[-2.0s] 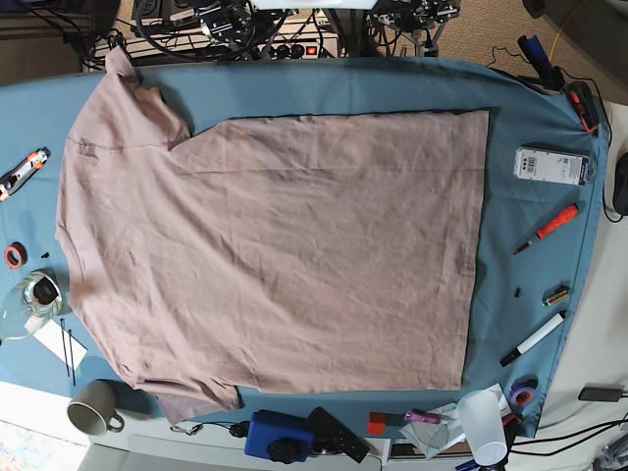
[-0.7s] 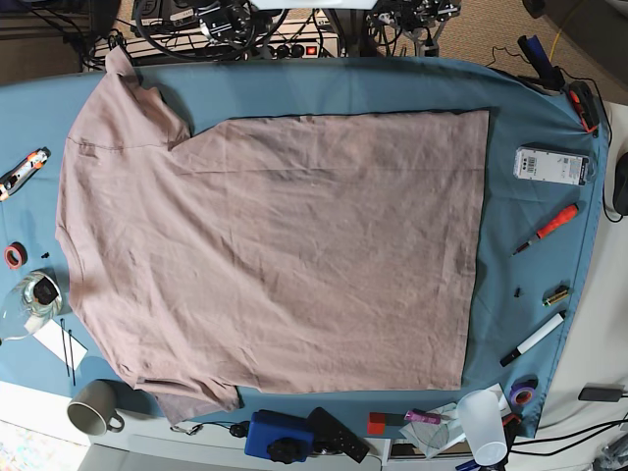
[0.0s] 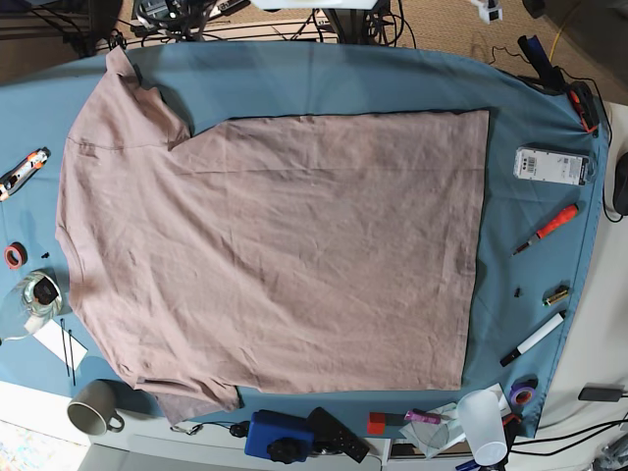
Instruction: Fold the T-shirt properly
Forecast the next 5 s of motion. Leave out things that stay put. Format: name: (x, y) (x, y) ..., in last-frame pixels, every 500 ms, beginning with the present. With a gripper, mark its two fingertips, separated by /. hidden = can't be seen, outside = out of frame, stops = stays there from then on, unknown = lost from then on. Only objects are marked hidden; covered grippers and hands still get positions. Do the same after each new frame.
robot's left gripper: outside outside outside (512, 8)/(512, 8) (512, 10)/(512, 10) (513, 15)/(512, 15) (513, 29)/(513, 29) (512, 38)/(511, 38) stops
robot's right gripper: (202, 5)/(202, 5) outside (166, 1)/(166, 1) (115, 64)/(114, 64) (115, 66)/(88, 77) (118, 62)/(93, 72) (118, 56)/(94, 66) (110, 63)/(110, 63) (112, 73)/(111, 74) (124, 71)/(104, 80) (140, 63)/(129, 67)

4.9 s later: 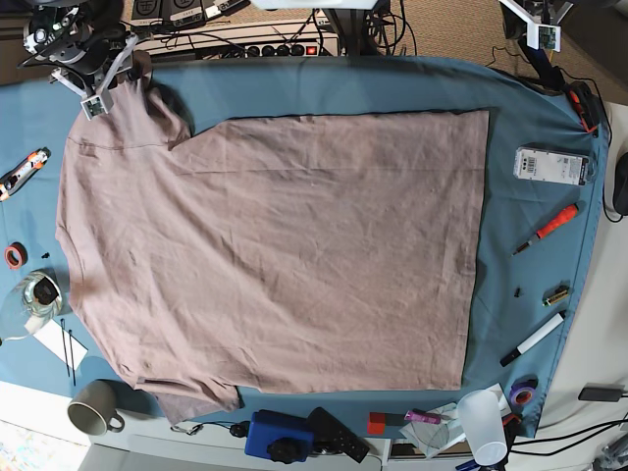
dusty pink T-shirt: (267, 249) (268, 251) (268, 251) (268, 251) (268, 251) (267, 251) (267, 250) (269, 238) (275, 209) (280, 187) (279, 195)
robot's left gripper: (510, 39)/(510, 39) (511, 52)/(510, 52) (514, 108)/(508, 108) (522, 133)/(502, 134) (497, 130)/(480, 134) (468, 130)/(458, 133) (465, 120)/(464, 120) (475, 103)/(473, 103) (509, 79)/(507, 79) (510, 45)/(508, 46) (512, 70)/(510, 71)
robot's right gripper: (144, 61)/(125, 69) (106, 93)/(105, 93) (101, 94)/(99, 95) (101, 91)/(99, 92) (101, 87)/(99, 87) (101, 85)/(99, 85) (102, 91)/(100, 92) (99, 81)/(97, 82) (69, 53)/(67, 53) (77, 42)/(75, 42) (70, 63)/(68, 64)

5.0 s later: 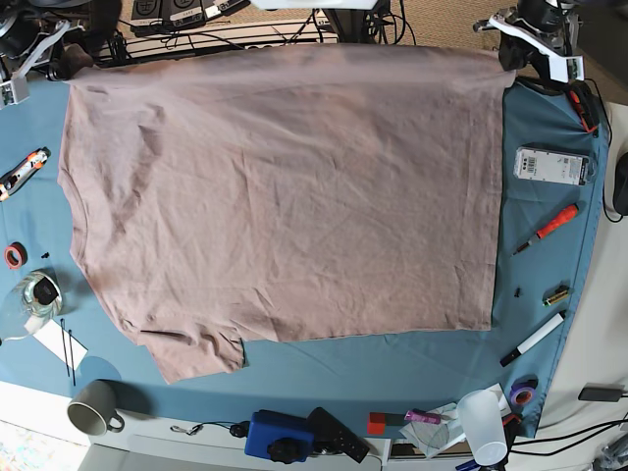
dusty pink T-shirt: (279, 194) (278, 207) (276, 222) (274, 232) (273, 237) (273, 241) (273, 244) stops
robot's left gripper: (511, 70)/(509, 70) (523, 94)/(521, 94) (503, 121)/(501, 121) (514, 149)/(513, 149) (516, 187)/(515, 187) (519, 220)/(518, 220) (512, 234)/(511, 234) (502, 233)/(500, 233) (496, 244)/(494, 244) (494, 252)/(492, 252) (496, 252)/(480, 251)
robot's right gripper: (70, 63)/(68, 63) (89, 93)/(87, 94) (74, 120)/(72, 120) (64, 145)/(62, 146) (80, 186)/(79, 186) (86, 202)/(84, 203) (82, 210)/(81, 210) (82, 222)/(81, 222) (105, 240)/(103, 240) (113, 244)/(112, 244) (114, 262)/(102, 263)

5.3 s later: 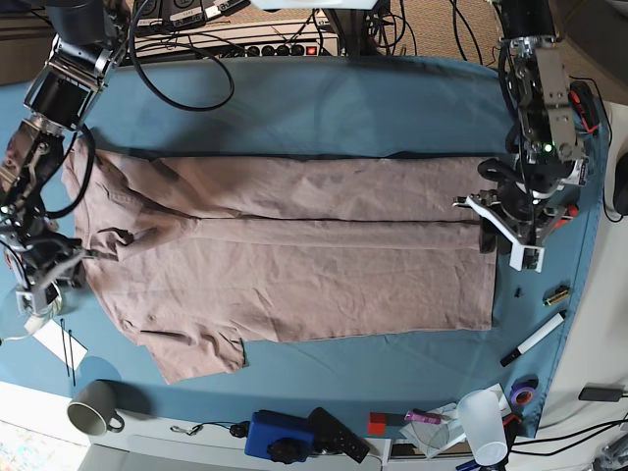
dusty pink T-shirt: (272, 248) (272, 248) (272, 248) (272, 248) (272, 248) (272, 248) (272, 247) (273, 233) (273, 201) (272, 182) (270, 170)
robot's left gripper: (497, 252)/(481, 250) (497, 208)/(479, 205) (493, 168)/(475, 164) (493, 171)/(475, 167) (509, 188)/(483, 185) (498, 196)/(474, 194) (485, 194)/(483, 194) (484, 171)/(481, 171) (496, 135)/(494, 134) (500, 115)/(498, 115) (514, 116)/(491, 114)
robot's right gripper: (92, 280)/(80, 280) (50, 214)/(40, 210) (75, 166)/(56, 158) (106, 170)/(90, 164) (110, 171)/(94, 165) (110, 170)/(95, 164) (104, 162)/(103, 162) (85, 165)/(84, 164) (77, 121)/(75, 121) (61, 93)/(60, 93) (61, 97)/(53, 94)

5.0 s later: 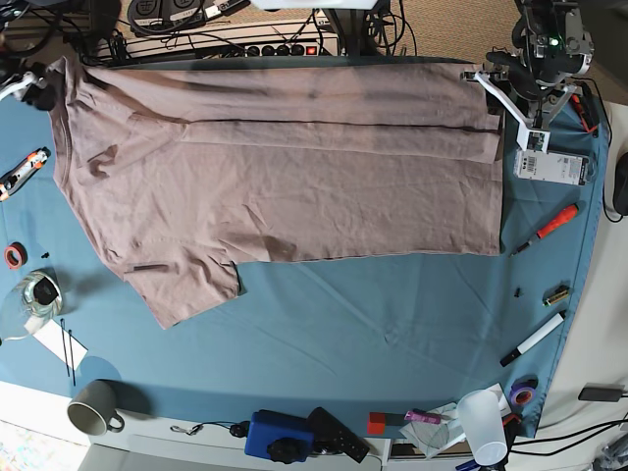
robot's left gripper: (514, 116)/(491, 114) (524, 169)/(497, 166) (514, 173)/(486, 167) stops
robot's right gripper: (61, 97)/(53, 94) (20, 178)/(12, 176) (78, 276)/(65, 278) (142, 274)/(131, 274) (140, 264)/(138, 264) (107, 236)/(105, 237) (118, 231)/(105, 234) (90, 260)/(76, 261) (112, 256)/(99, 257) (112, 261)/(98, 260) (128, 259)/(127, 259)

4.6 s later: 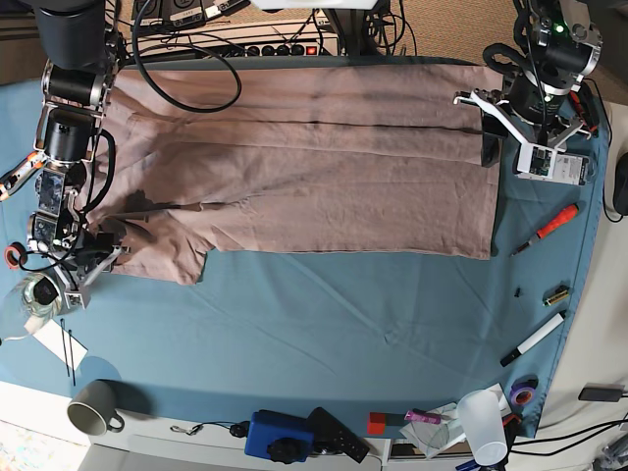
dusty pink T-shirt: (268, 162) (268, 162) (268, 163) (268, 163) (268, 163) (268, 163) (269, 163) (268, 164) (267, 164) (263, 155) (265, 143)
robot's left gripper: (513, 173)/(485, 167) (513, 173)/(485, 167) (511, 190)/(496, 187) (518, 234)/(493, 231) (502, 248)/(480, 243) (489, 255)/(469, 252) (474, 254)/(472, 254) (471, 252)/(470, 252) (470, 243)/(468, 243) (483, 217)/(481, 217) (485, 203)/(483, 202)
robot's right gripper: (115, 256)/(102, 256) (127, 258)/(127, 258) (112, 277)/(111, 277) (113, 273)/(112, 273) (113, 272)/(112, 272) (113, 270)/(112, 270) (120, 273)/(119, 273) (120, 291)/(119, 291) (128, 290)/(127, 290) (126, 241)/(126, 241) (77, 195)/(76, 195)

